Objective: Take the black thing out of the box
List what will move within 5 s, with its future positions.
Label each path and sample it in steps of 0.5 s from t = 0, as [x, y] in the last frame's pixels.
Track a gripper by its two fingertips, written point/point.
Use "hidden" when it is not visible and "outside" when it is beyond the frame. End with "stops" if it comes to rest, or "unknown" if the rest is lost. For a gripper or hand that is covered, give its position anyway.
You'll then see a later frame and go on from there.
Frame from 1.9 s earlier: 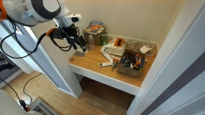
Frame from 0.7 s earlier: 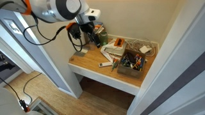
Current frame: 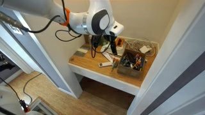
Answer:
gripper: [116, 54]/[115, 46] [123, 61]/[125, 52] [123, 61]/[126, 53] [124, 63]/[126, 56] [126, 64]/[128, 60] [126, 65]/[128, 62] [127, 65]/[128, 63] [127, 66]/[128, 64] [128, 66]/[128, 65] [127, 64]/[127, 64] [126, 65]/[127, 62]

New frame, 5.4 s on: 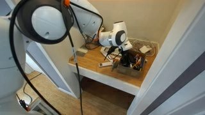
black and green tape dispenser: [126, 65] [126, 65] [125, 63] [123, 60] [118, 57] [112, 57] [109, 56] [102, 56] [100, 57] [99, 58] [99, 59]
gripper: [126, 66]/[128, 62] [127, 67]/[128, 65] [127, 65]/[128, 64] [126, 59]/[127, 57] [119, 56]/[120, 54] [113, 55]/[113, 53] [113, 55]/[113, 54] [103, 54]/[103, 52] [101, 56]/[101, 55] [101, 56]/[101, 55] [100, 58]/[99, 57]

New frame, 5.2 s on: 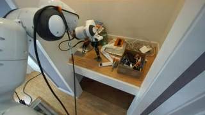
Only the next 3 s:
gripper: [99, 58]/[99, 57] [99, 58]/[99, 58] [101, 58]/[100, 57] [99, 54]/[97, 52] [100, 48]/[95, 45] [96, 48]/[89, 44] [95, 43]/[87, 41]

